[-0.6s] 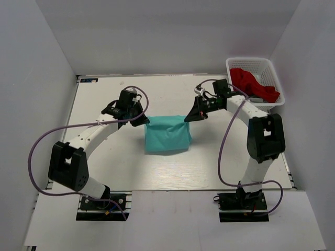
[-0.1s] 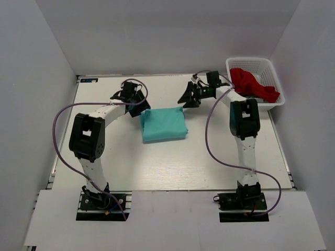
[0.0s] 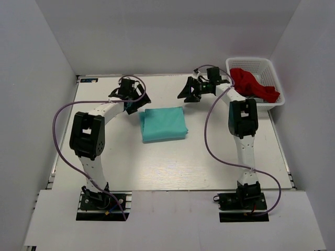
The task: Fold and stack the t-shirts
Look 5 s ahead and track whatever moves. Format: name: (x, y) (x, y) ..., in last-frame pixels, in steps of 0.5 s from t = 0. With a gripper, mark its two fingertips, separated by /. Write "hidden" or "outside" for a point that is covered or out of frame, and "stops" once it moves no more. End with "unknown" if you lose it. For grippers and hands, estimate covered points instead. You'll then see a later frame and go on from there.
robot's left gripper: (138, 110)/(150, 102) (144, 107)/(154, 104) (149, 112)/(149, 112) (147, 110)/(147, 110) (140, 114)/(140, 114) (129, 116)/(138, 112) (125, 105)/(139, 97) (152, 120)/(165, 116) (152, 127)/(163, 123) (138, 114)/(153, 110) (150, 113)/(163, 109)
robot's right gripper: (177, 97)/(183, 101) (176, 105)/(186, 105) (177, 110)/(179, 110) (176, 108)/(176, 108) (169, 107)/(169, 107) (163, 109)/(168, 108) (166, 99)/(177, 97) (163, 120)/(171, 120) (169, 124)/(177, 127) (171, 121)/(180, 121) (158, 123)/(165, 122)

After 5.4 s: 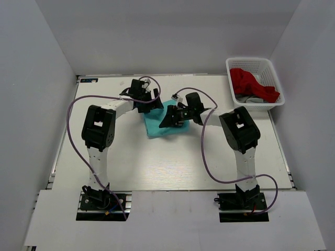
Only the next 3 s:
teal t-shirt: (166, 119) (166, 119) (163, 118) (139, 110) (110, 96) (101, 93) (98, 92)
robot's left gripper: (150, 110)/(163, 107) (144, 109)/(158, 105) (147, 123)/(147, 123) (118, 108)/(118, 108) (86, 96)/(86, 96) (75, 91)/(76, 91) (67, 83)/(82, 80)
robot's right gripper: (160, 126)/(166, 126) (167, 120)/(175, 117) (175, 124)/(186, 123) (184, 126)/(197, 125) (190, 114)/(204, 112) stops

